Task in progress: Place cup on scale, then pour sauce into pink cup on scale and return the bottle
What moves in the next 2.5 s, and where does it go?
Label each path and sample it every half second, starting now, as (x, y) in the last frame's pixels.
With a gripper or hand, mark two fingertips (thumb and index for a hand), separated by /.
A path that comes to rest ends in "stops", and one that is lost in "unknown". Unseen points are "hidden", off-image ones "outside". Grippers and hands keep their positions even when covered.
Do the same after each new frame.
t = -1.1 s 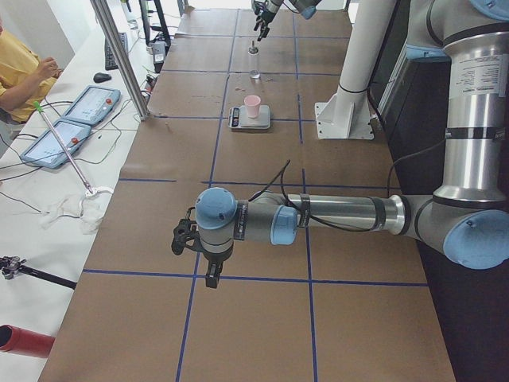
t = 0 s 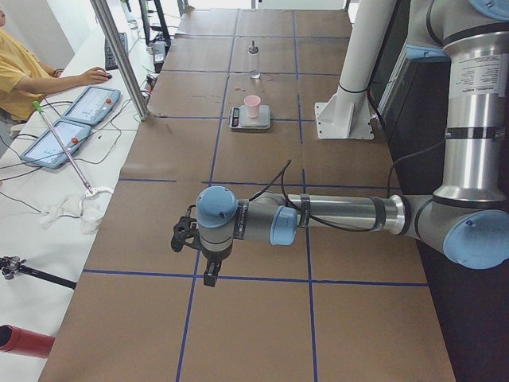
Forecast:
person's right hand: (103, 71)/(111, 75) (103, 71)/(111, 75) (103, 71)/(111, 75) (84, 64)/(92, 68) (61, 54)/(67, 59) (37, 45)/(42, 51)
person's left hand: (61, 70)/(65, 72) (61, 70)/(65, 72) (61, 70)/(65, 72) (57, 66)/(62, 69) (52, 62)/(59, 66) (47, 57)/(55, 64)
robot's left gripper: (213, 279)/(222, 250) (215, 283)/(223, 254) (217, 287)/(224, 258) stops

